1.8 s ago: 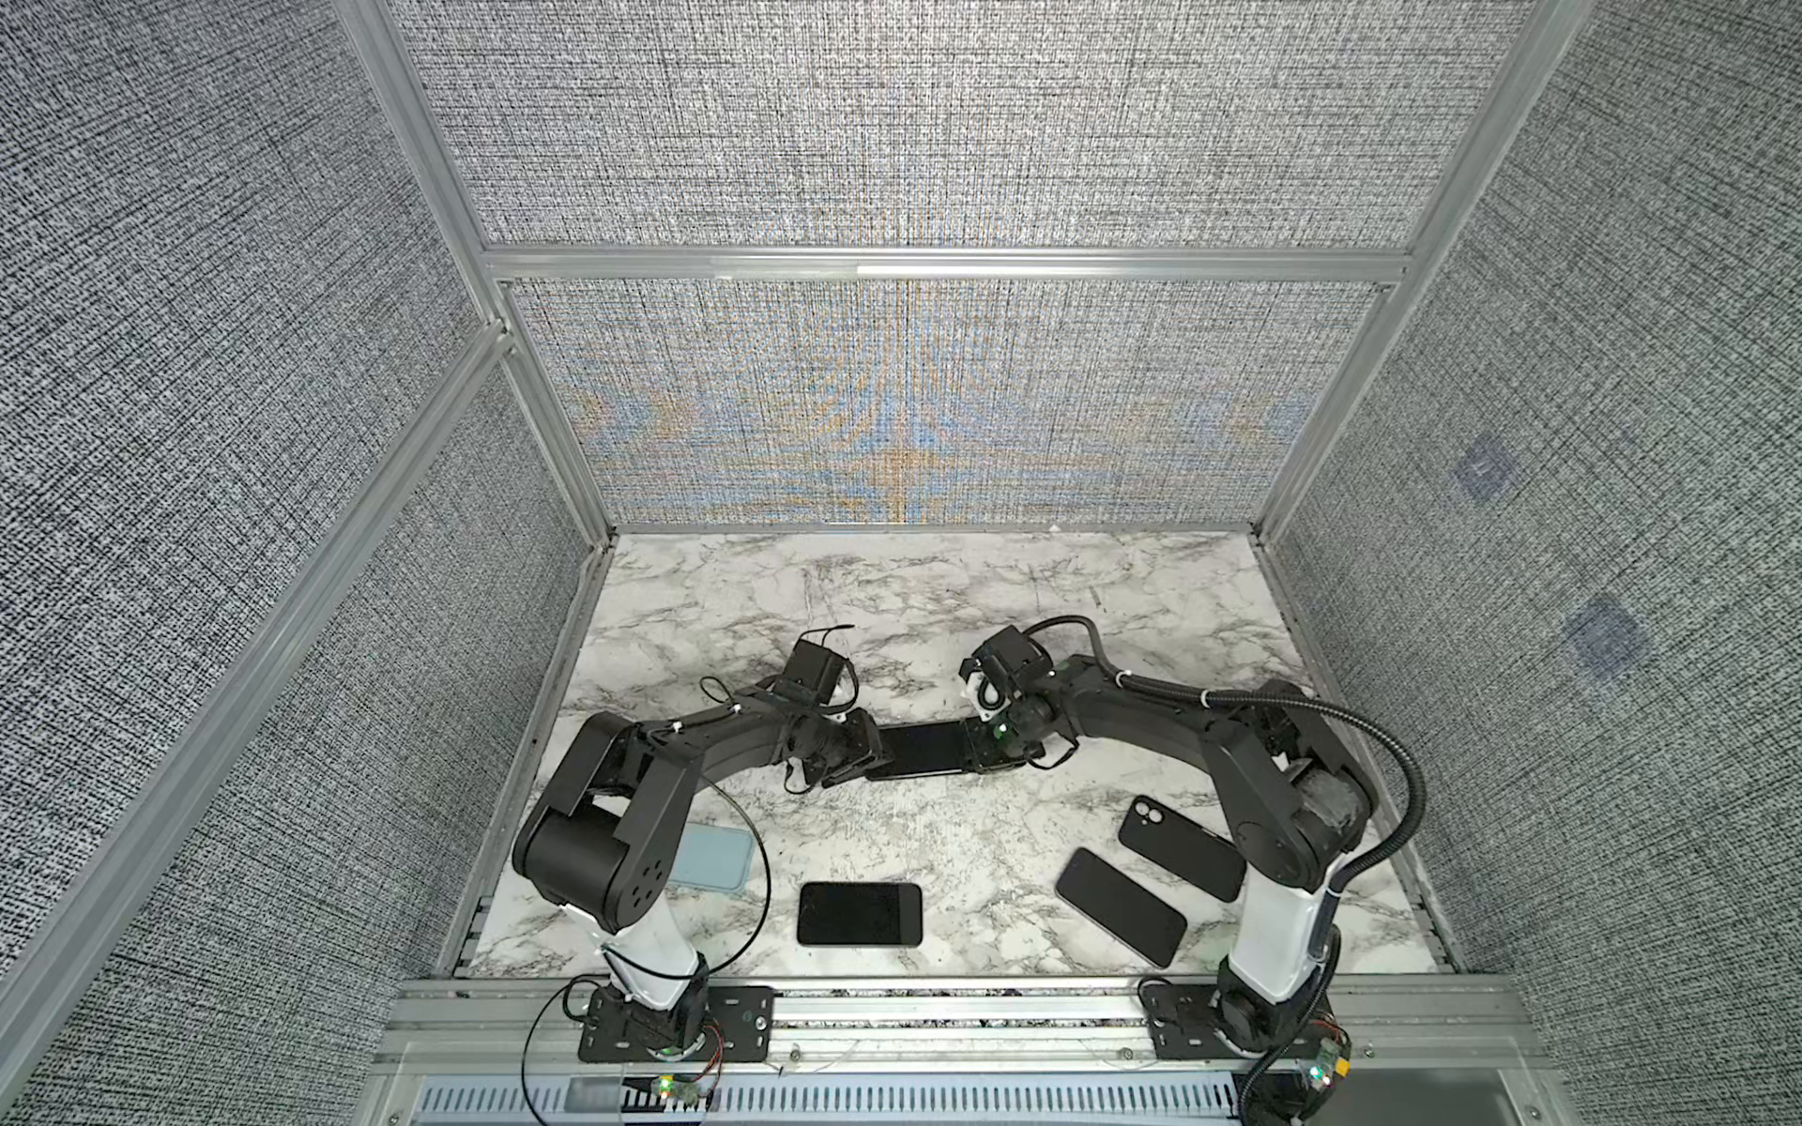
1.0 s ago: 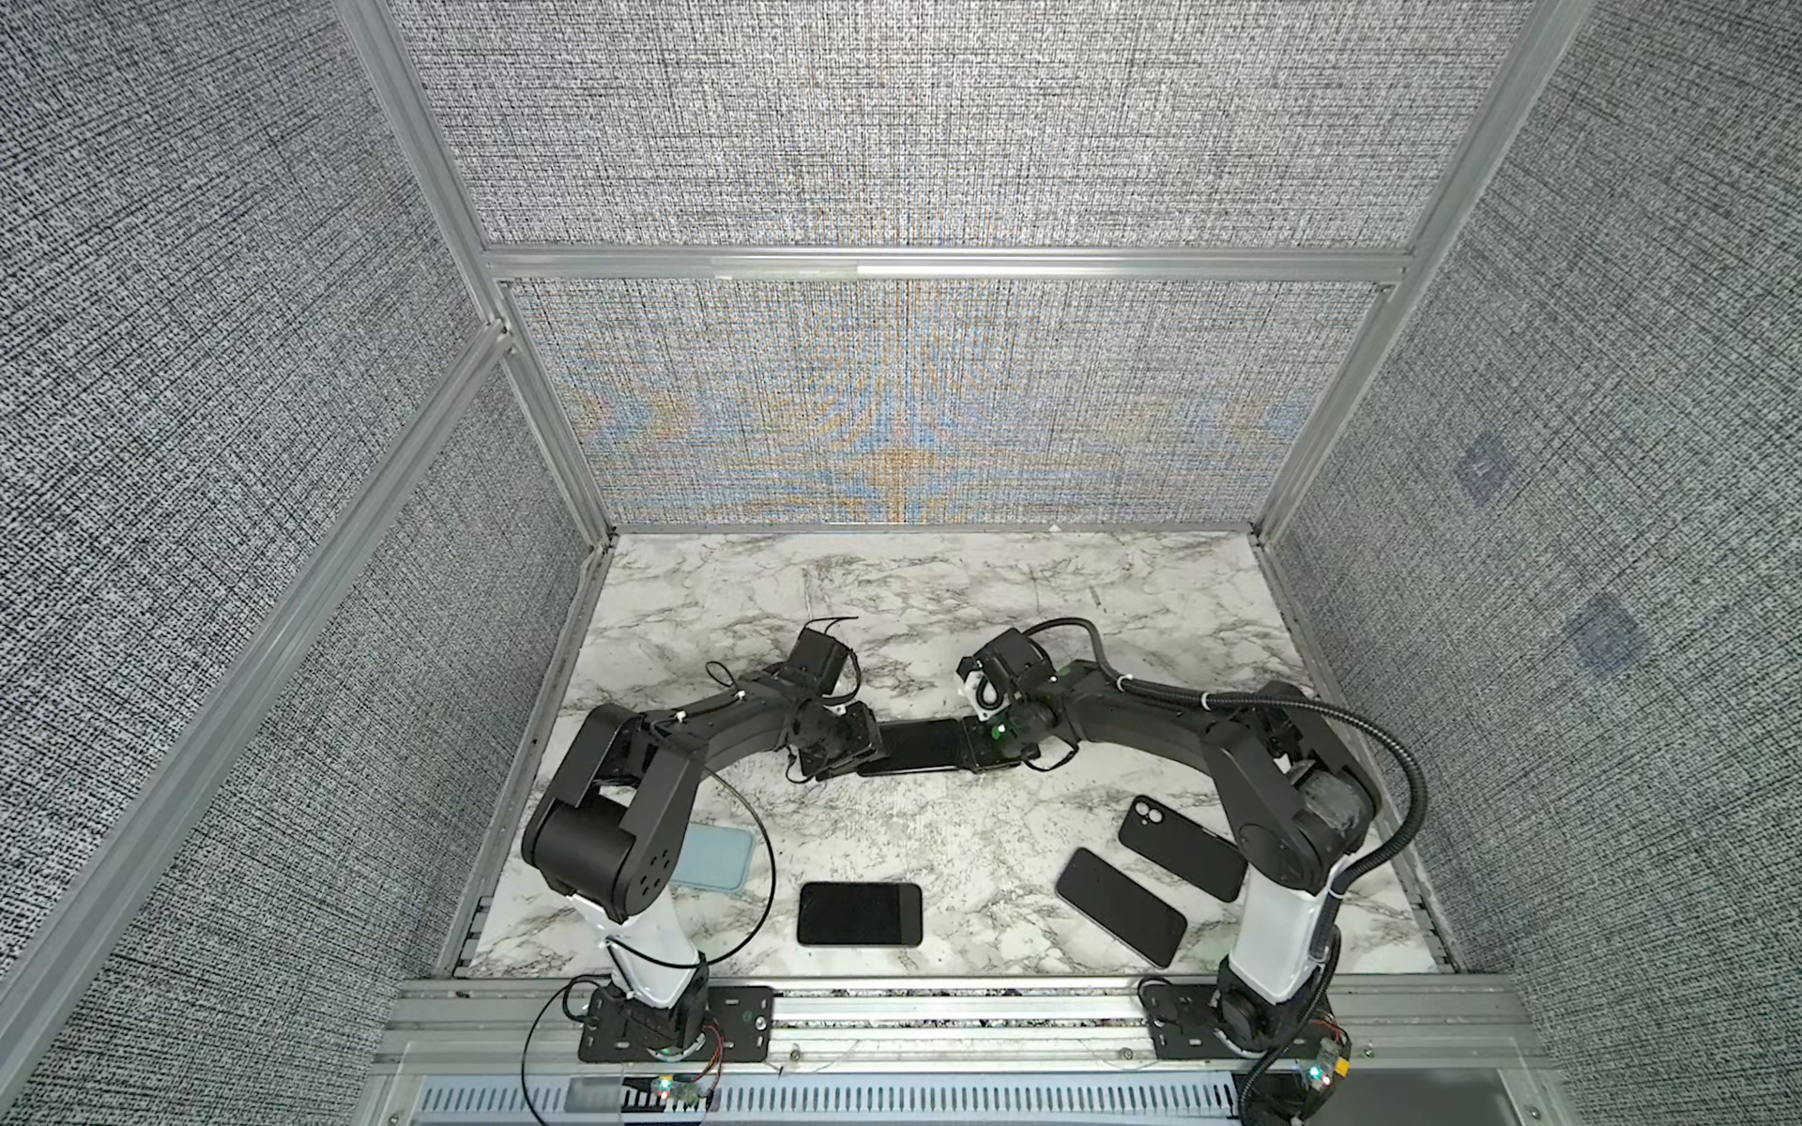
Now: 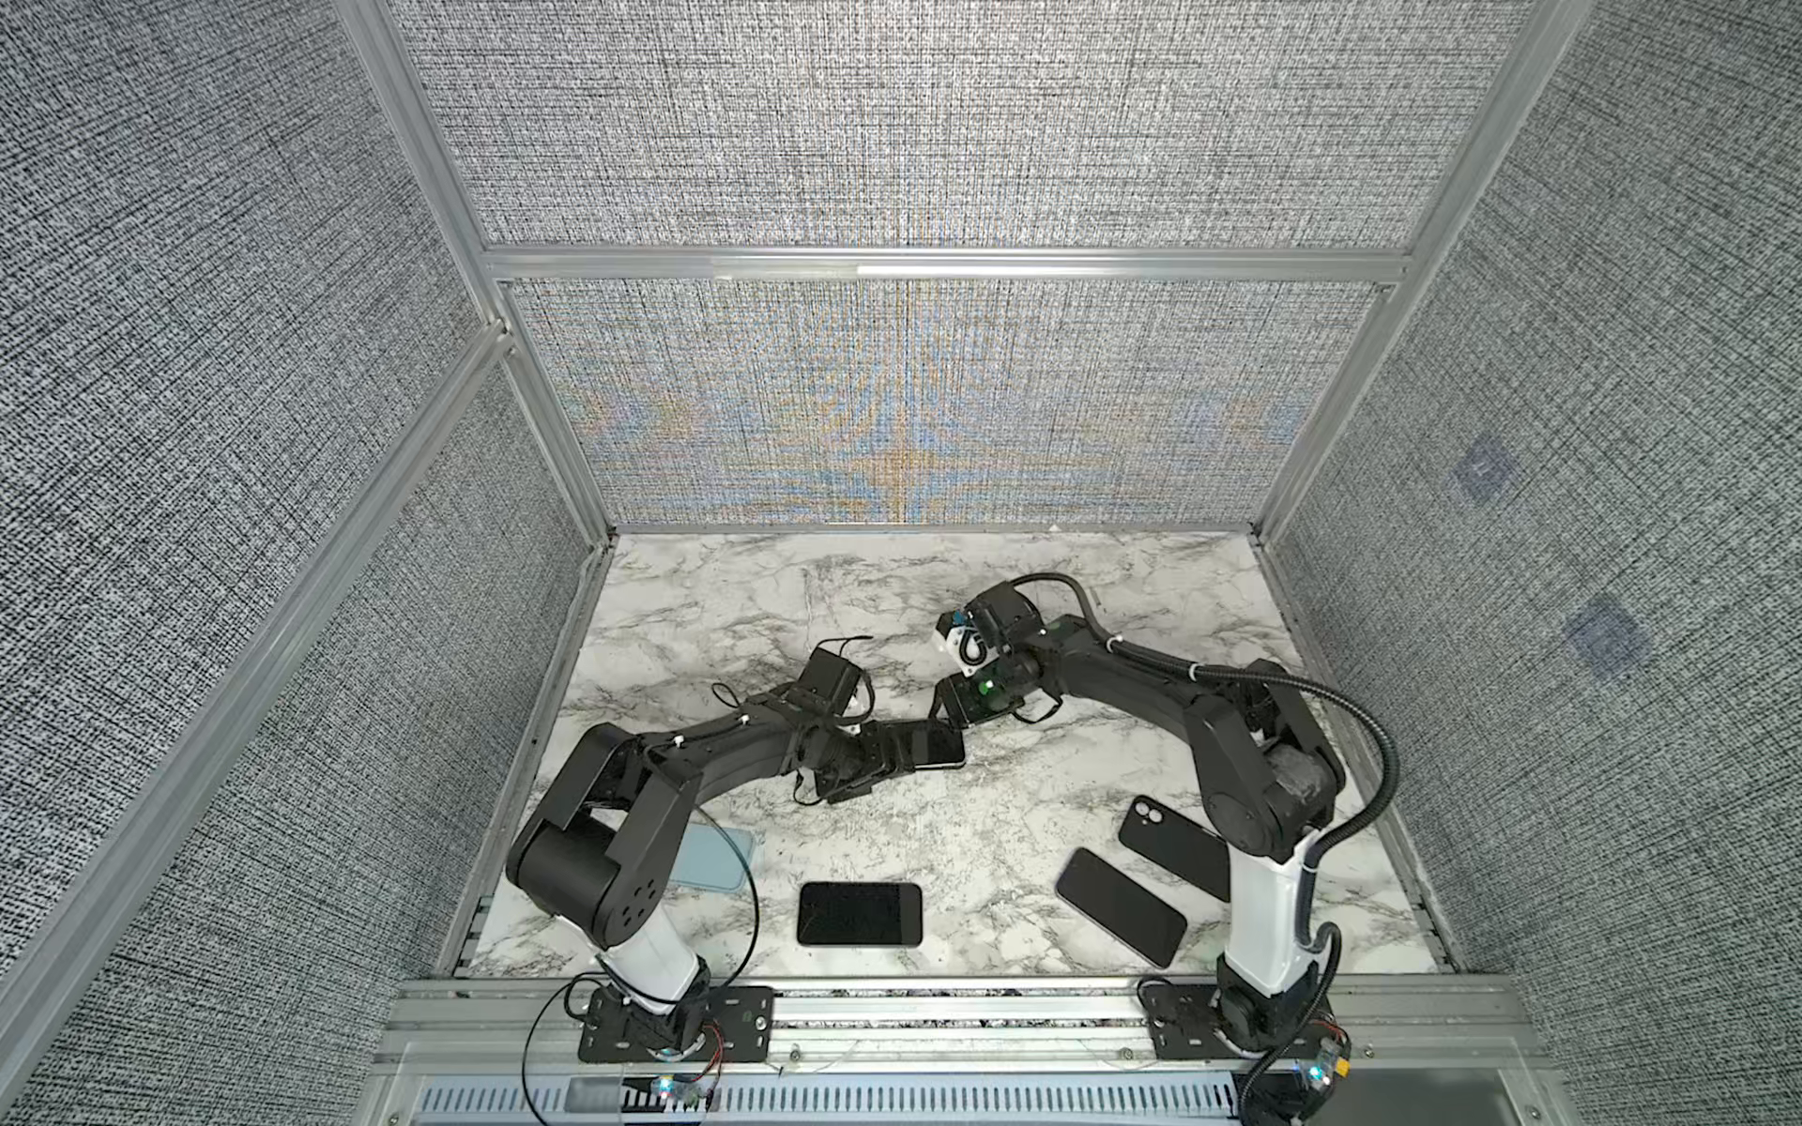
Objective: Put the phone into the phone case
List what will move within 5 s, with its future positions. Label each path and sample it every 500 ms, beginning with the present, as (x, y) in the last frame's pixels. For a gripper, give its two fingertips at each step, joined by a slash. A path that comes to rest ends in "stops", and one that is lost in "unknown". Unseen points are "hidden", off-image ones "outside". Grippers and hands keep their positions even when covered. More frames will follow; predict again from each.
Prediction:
robot's left gripper: (872, 787)/(912, 769) (881, 767)/(918, 750) (883, 751)/(913, 737) (898, 794)/(922, 783) (880, 793)/(894, 787) stops
robot's right gripper: (932, 719)/(961, 710) (926, 736)/(950, 729) (940, 770)/(959, 767) (928, 781)/(944, 778) stops

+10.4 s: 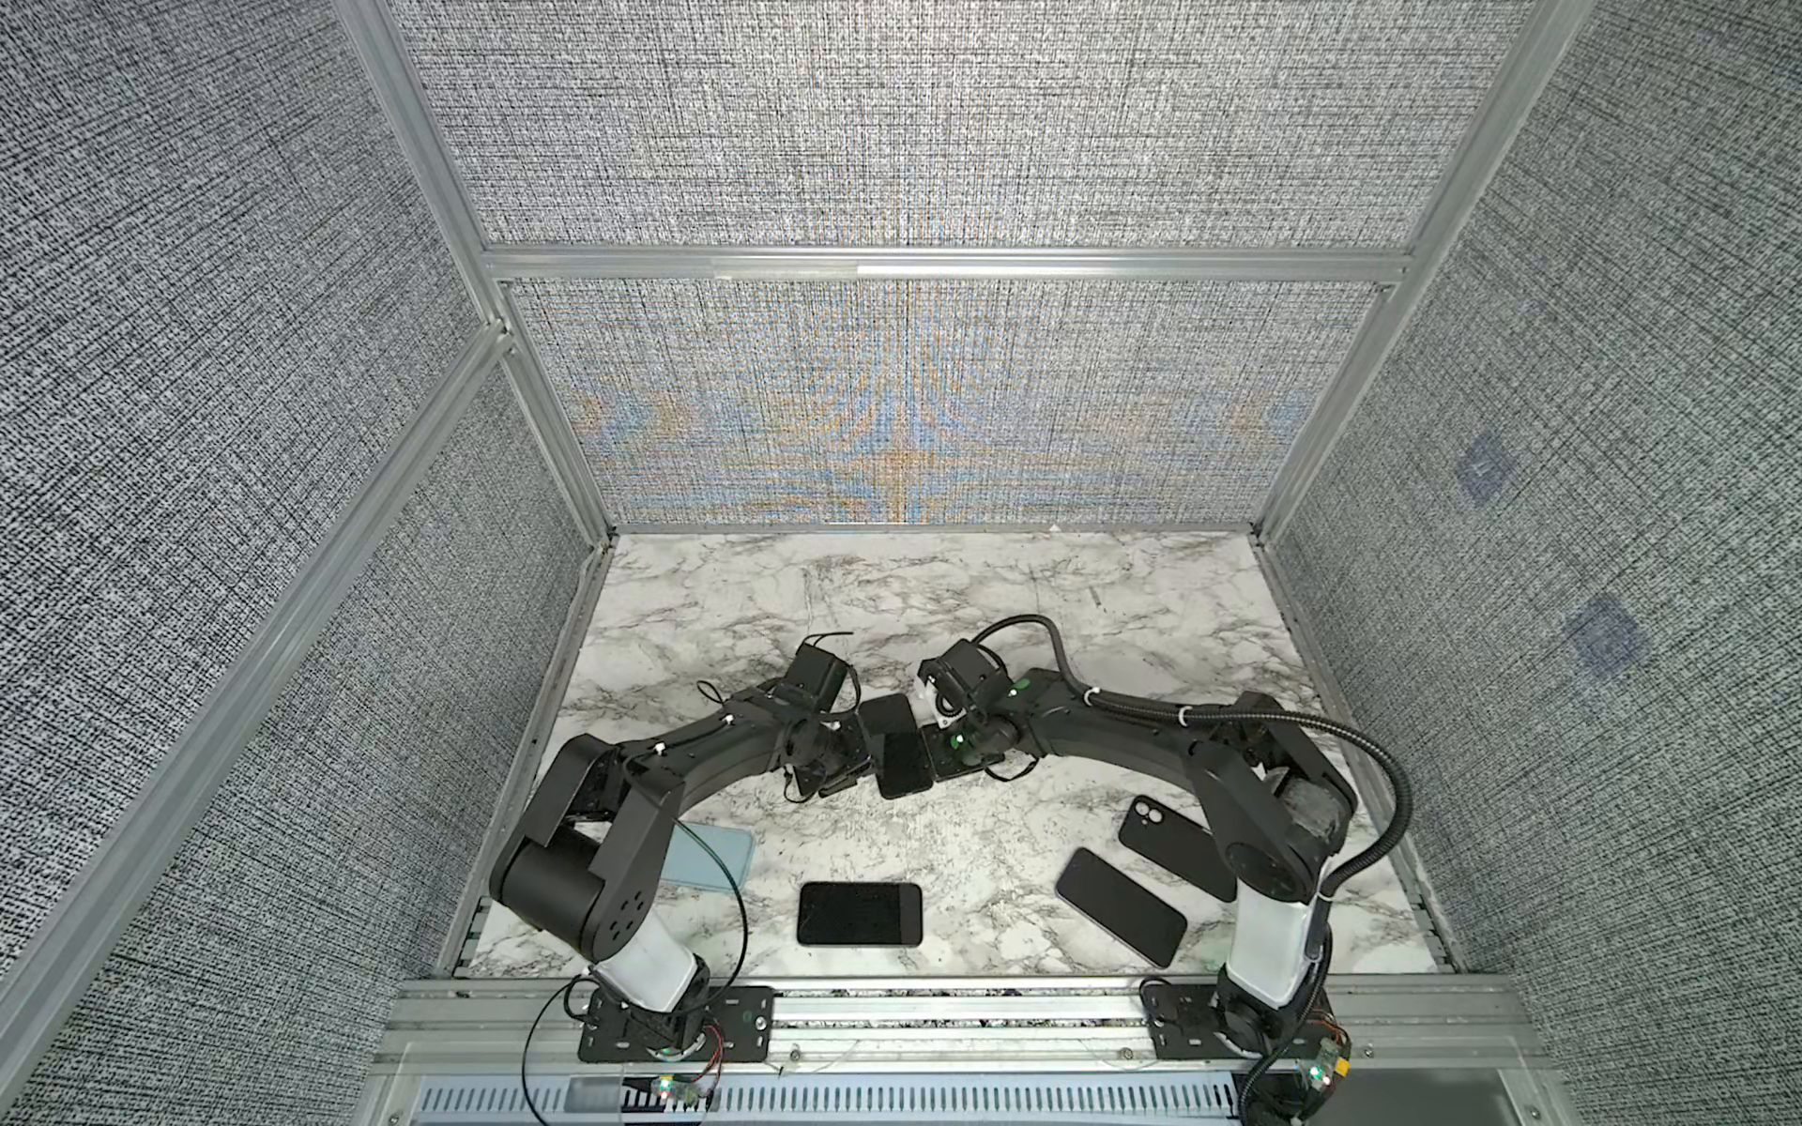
black phone in dark case: (895, 746) (895, 746) (895, 746) (909, 729) (933, 701) (953, 673) (960, 643) (966, 619) stops
robot's left gripper: (857, 780)/(880, 767) (819, 781)/(857, 756) (770, 795)/(827, 755) (763, 805)/(820, 764) (767, 804)/(823, 764) (797, 733)/(848, 698) (825, 681)/(872, 648) (826, 690)/(872, 657) (824, 692)/(871, 660) (821, 695)/(869, 663) (786, 756)/(840, 722)
robot's right gripper: (924, 765)/(934, 763) (894, 764)/(939, 749) (875, 760)/(933, 736) (875, 763)/(931, 742) (890, 750)/(937, 736) (937, 659)/(983, 654) (942, 615)/(985, 614) (945, 621)/(987, 620) (942, 622)/(988, 621) (938, 609)/(986, 609) (919, 678)/(963, 660)

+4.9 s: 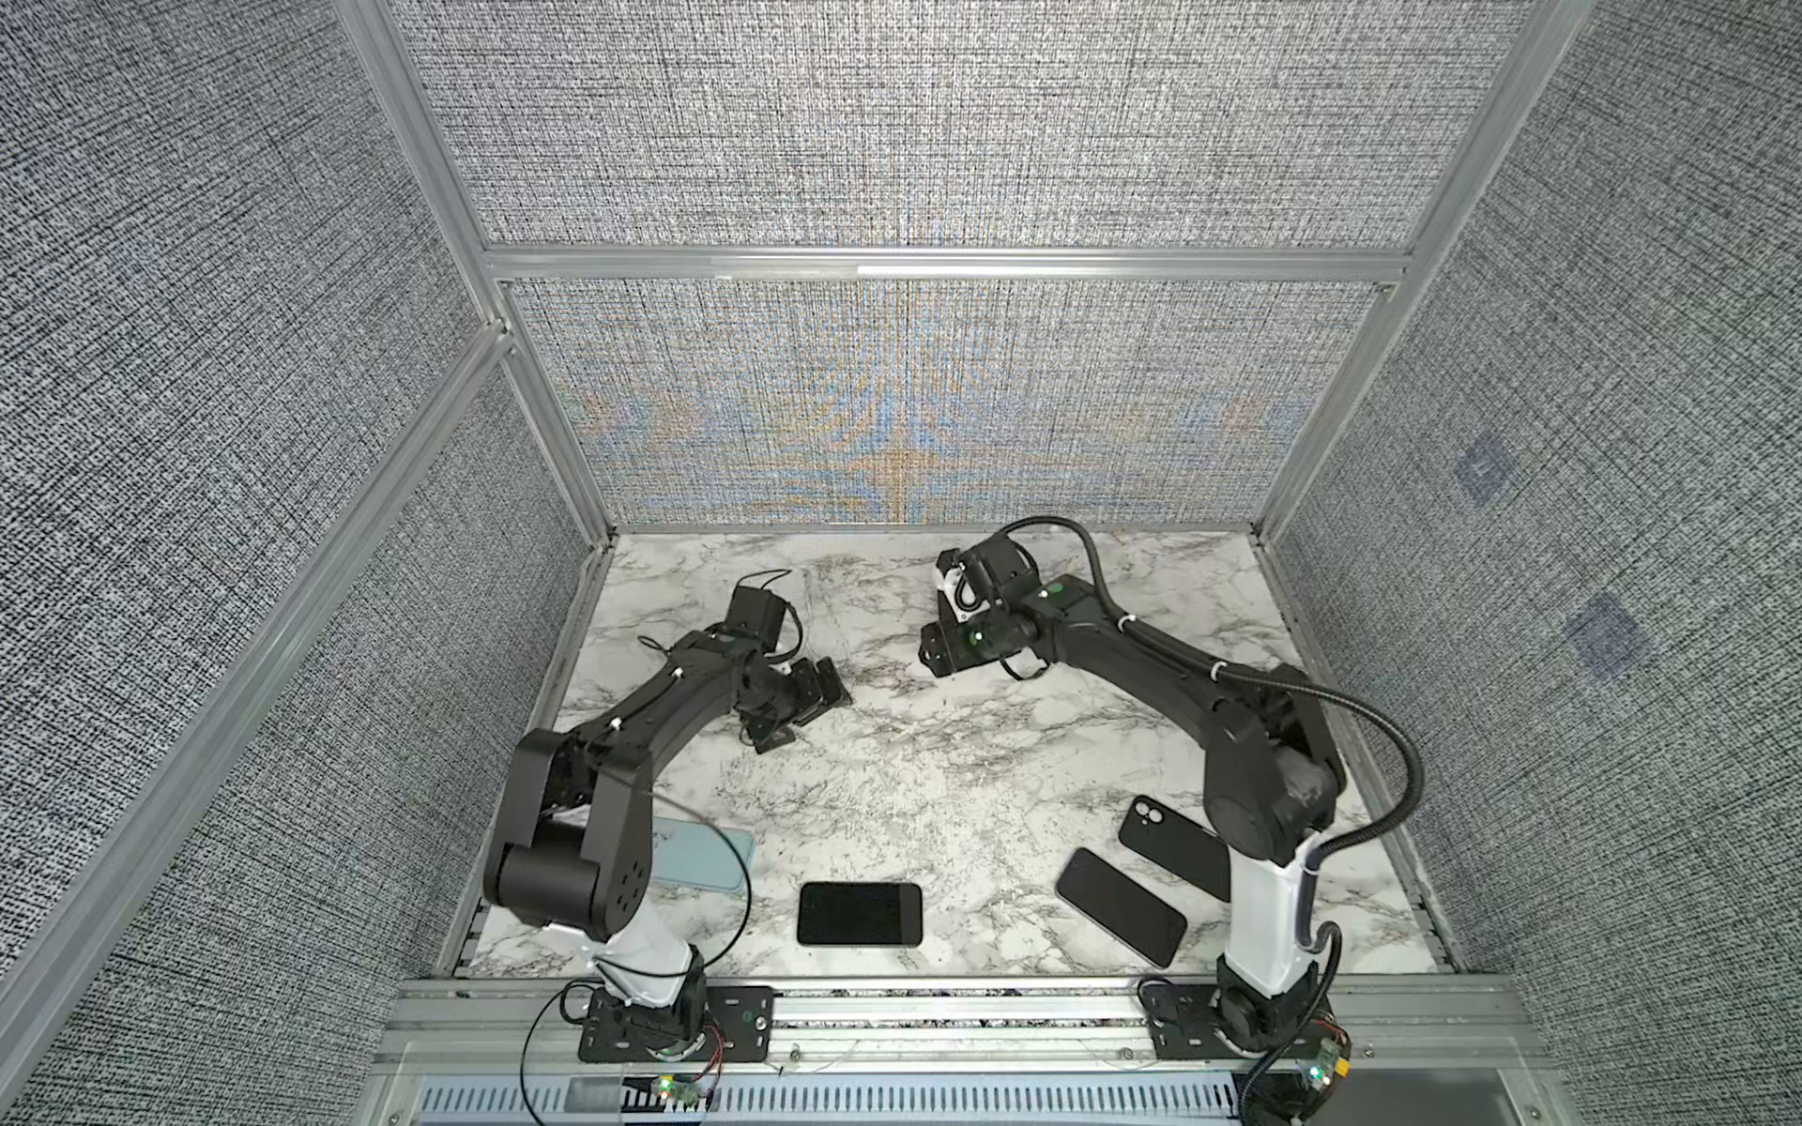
light blue phone case: (690, 856) (690, 856) (690, 856) (690, 856) (690, 856) (705, 824) (764, 764) (788, 756) stops
robot's left gripper: (796, 735)/(848, 702) (738, 806)/(793, 768) (677, 807)/(725, 757) (643, 828)/(673, 768) (636, 828)/(663, 767) (645, 811)/(672, 752) (666, 795)/(693, 741) (708, 798)/(739, 748) (731, 828)/(765, 778) stops
robot's right gripper: (923, 657)/(969, 643) (846, 785)/(876, 755) (769, 827)/(793, 791) (731, 838)/(746, 807) (725, 840)/(733, 822) (750, 811)/(750, 811) (807, 751)/(807, 751) (822, 762)/(848, 744) (887, 877)/(898, 833) (881, 941)/(877, 877) (874, 951)/(866, 871)

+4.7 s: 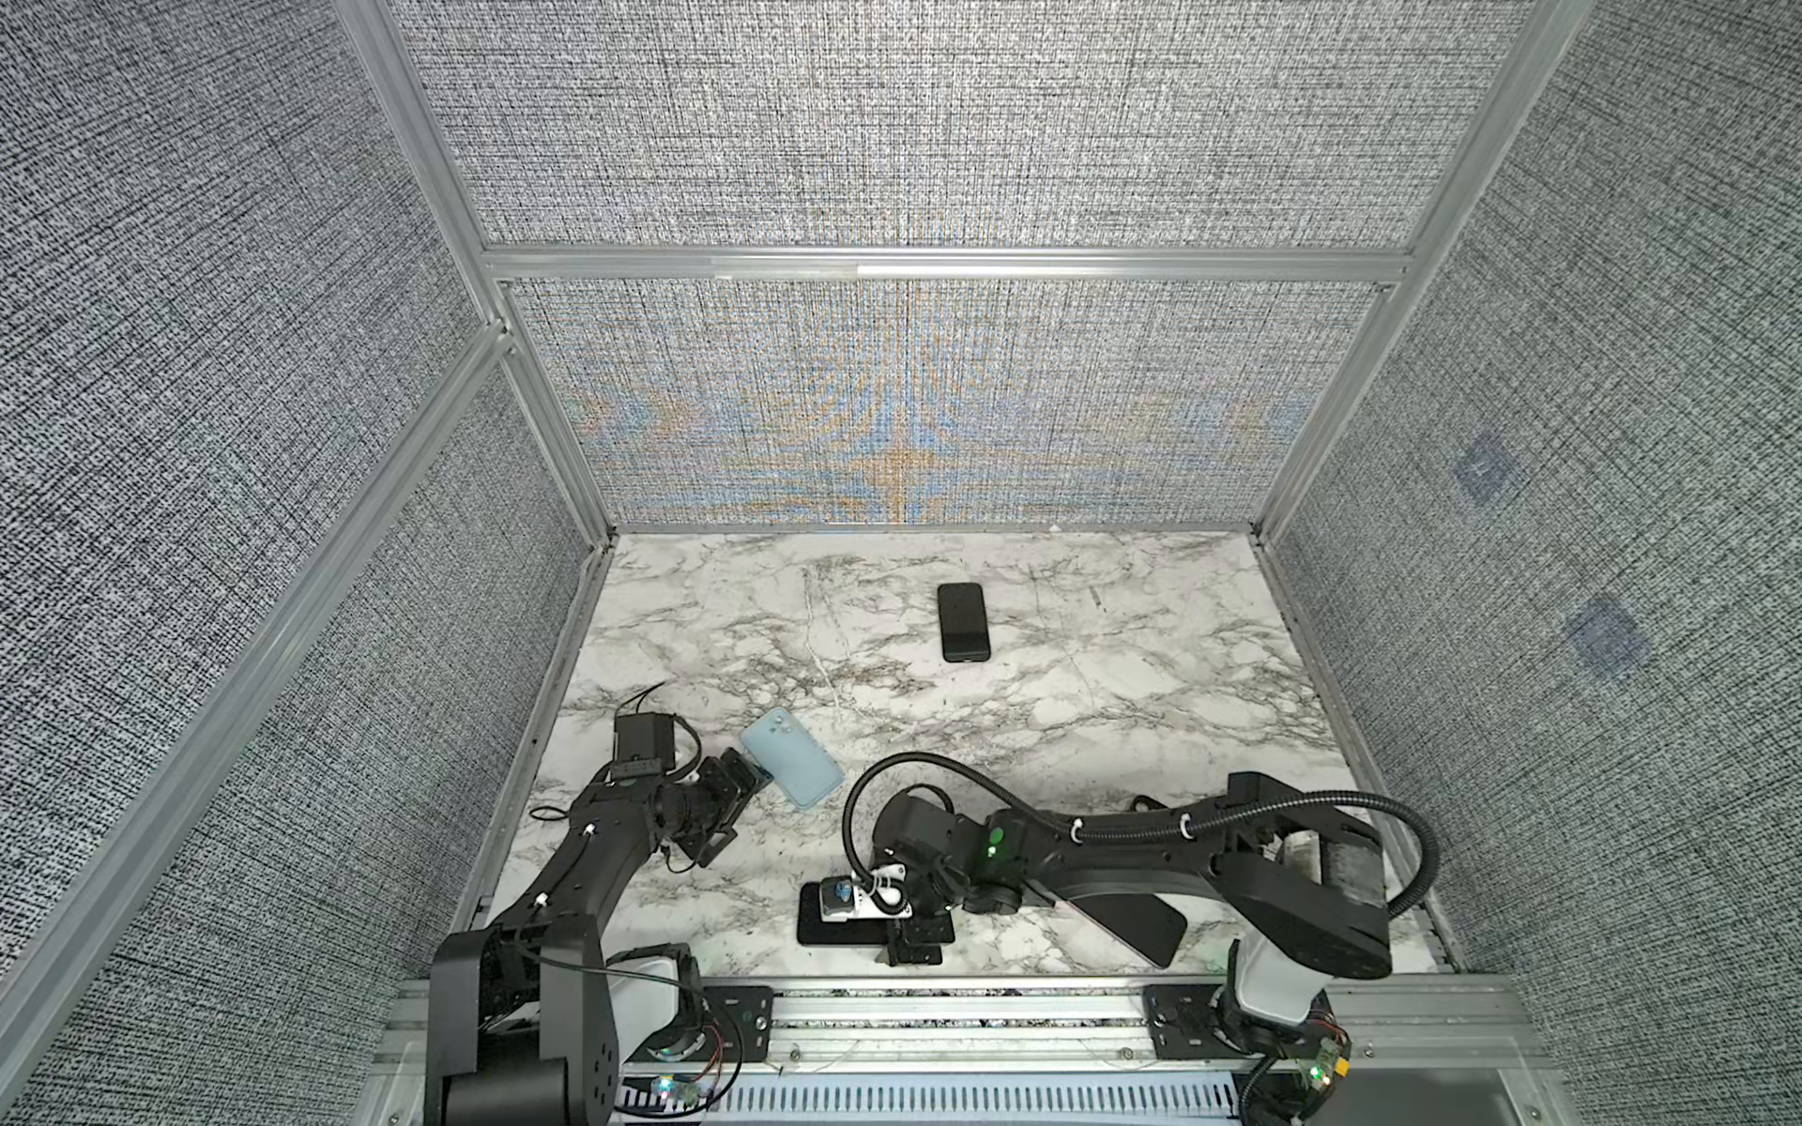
black phone: (859, 912) (865, 905) (871, 898) (877, 884) (884, 842) (884, 810) (884, 803) (886, 790) (892, 761) (902, 737) (912, 712)
robot's left gripper: (736, 830)/(770, 779) (738, 830)/(772, 778) (740, 828)/(773, 777) (752, 827)/(784, 776) (804, 836)/(826, 794) (840, 802)/(851, 779) (843, 793)/(848, 785) (842, 788)/(845, 784) (849, 749)/(850, 746) (859, 720)/(861, 717) (869, 712)/(870, 709)
robot's right gripper: (879, 956)/(871, 884) (875, 951)/(869, 872) (866, 932)/(866, 874) (882, 909)/(887, 855) (880, 866)/(891, 816) (877, 836)/(890, 789) (874, 832)/(888, 785) (871, 827)/(884, 779) (902, 778)/(933, 738) (965, 721)/(980, 737) (956, 705)/(960, 722)

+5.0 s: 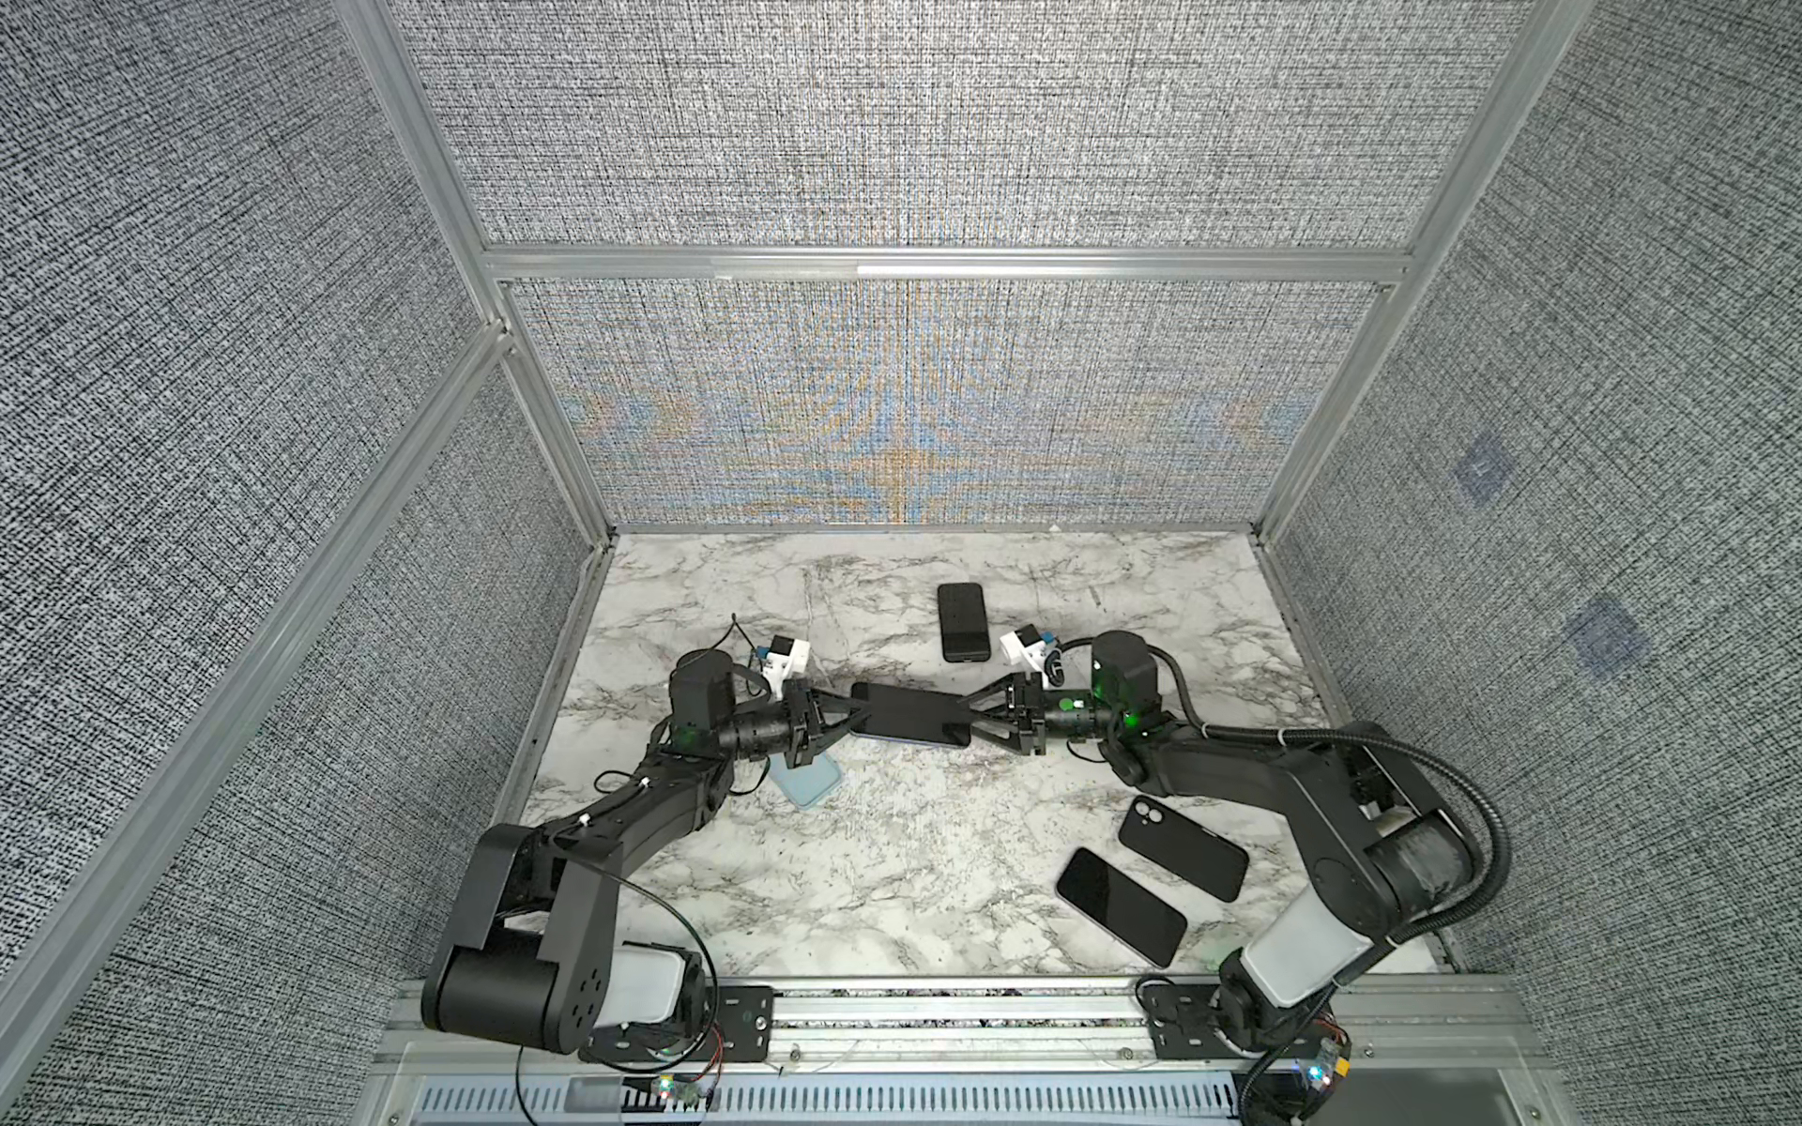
light blue phone case: (791, 757) (791, 757) (791, 757) (791, 757) (791, 757) (791, 757) (801, 764) (827, 775) (859, 785) (879, 791) (887, 794)
black phone: (912, 712) (915, 707) (917, 707) (923, 708) (930, 719) (924, 746) (924, 746) (928, 750) (935, 757) stops
robot's left gripper: (869, 712)/(870, 709) (873, 708)/(874, 706) (872, 718)/(875, 708) (834, 730)/(861, 701) (746, 716)/(791, 682) (737, 716)/(783, 683) (750, 730)/(793, 698) (772, 768)/(813, 734) (801, 802)/(840, 765) (828, 814)/(866, 778) (817, 818)/(854, 784)
robot's right gripper: (956, 705)/(960, 722) (956, 703)/(957, 711) (958, 701)/(958, 704) (967, 698)/(967, 700) (972, 704)/(973, 705) (960, 733)/(961, 734) (958, 733)/(960, 734) (963, 736)/(965, 737) (969, 743)/(971, 744) stops

